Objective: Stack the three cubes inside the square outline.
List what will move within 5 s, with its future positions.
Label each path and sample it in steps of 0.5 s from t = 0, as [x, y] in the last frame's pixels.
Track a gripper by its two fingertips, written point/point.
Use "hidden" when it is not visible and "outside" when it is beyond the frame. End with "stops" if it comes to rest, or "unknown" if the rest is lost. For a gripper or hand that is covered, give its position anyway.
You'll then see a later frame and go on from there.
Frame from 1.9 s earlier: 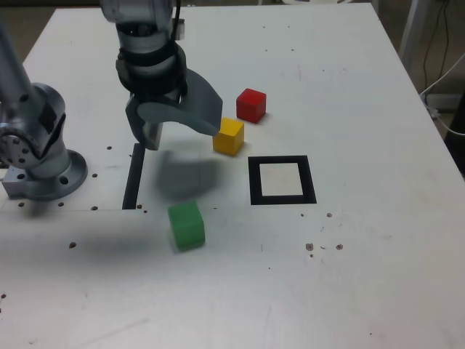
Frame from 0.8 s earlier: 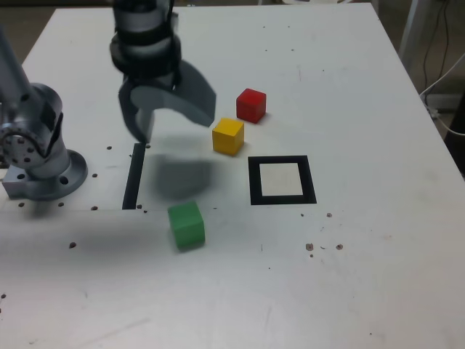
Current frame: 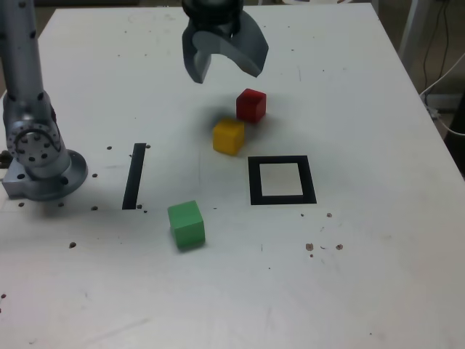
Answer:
red cube: [251, 106] [251, 106] [251, 106] [248, 105] [254, 107] [266, 109] [273, 142] [286, 158] [286, 164] [284, 169] [284, 169]
gripper: [260, 87]/[207, 75] [262, 113]/[214, 94] [266, 117]/[229, 101] [259, 108]/[236, 99] [252, 111]/[240, 105] [272, 111]/[260, 108] [273, 143]/[261, 140] [288, 159]/[275, 158] [282, 166]/[267, 164] [319, 174]/[268, 169] [310, 140]/[248, 135]

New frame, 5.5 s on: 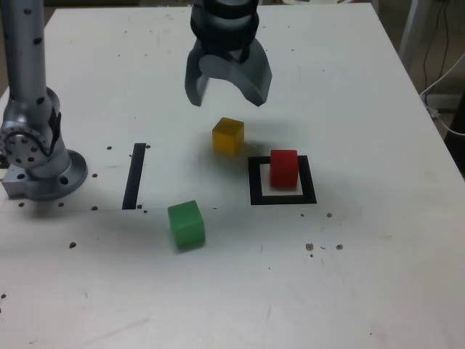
yellow cube: [228, 136] [228, 136] [228, 136] [227, 137] [229, 128] [251, 122] [274, 125] [278, 133] [283, 140] [283, 145] [281, 148]
gripper: [262, 112]/[205, 95] [259, 142]/[209, 119] [250, 151]/[211, 132] [229, 144]/[218, 139] [218, 136]/[215, 134] [246, 115]/[243, 114] [266, 132]/[262, 131] [273, 145]/[269, 144] [277, 147]/[272, 146] [284, 154]/[275, 152] [314, 164]/[267, 154]

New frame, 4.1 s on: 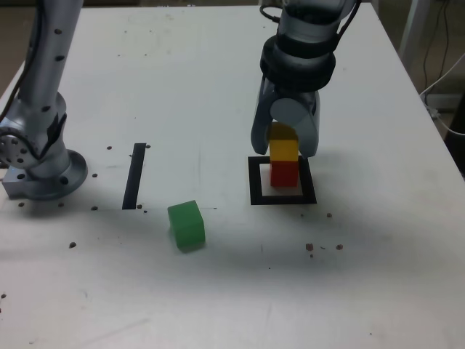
green cube: [187, 225] [187, 225] [187, 225] [187, 225] [187, 225] [187, 225] [187, 225] [187, 225] [185, 221] [192, 183] [225, 120]
gripper: [279, 147]/[272, 146] [288, 156]/[275, 153] [318, 166]/[264, 155] [325, 164]/[262, 150] [271, 148]/[203, 131] [219, 193]/[146, 186] [213, 217]/[146, 220] [199, 226]/[161, 228] [178, 229]/[169, 229] [179, 191]/[177, 191] [217, 108]/[214, 107]

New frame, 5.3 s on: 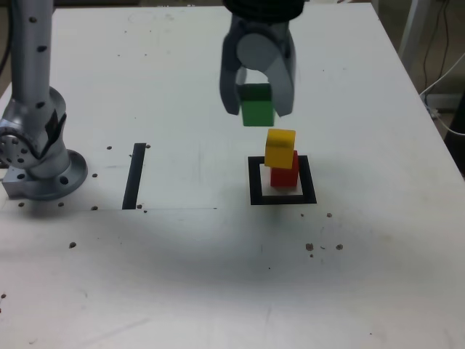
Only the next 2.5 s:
green cube: [256, 105] [266, 112] [275, 119] [282, 125] stops
gripper: [251, 107]/[248, 106] [264, 115]/[261, 114] [277, 127]/[270, 125] [331, 134]/[265, 123] [320, 125]/[252, 114] [252, 134]/[184, 125]

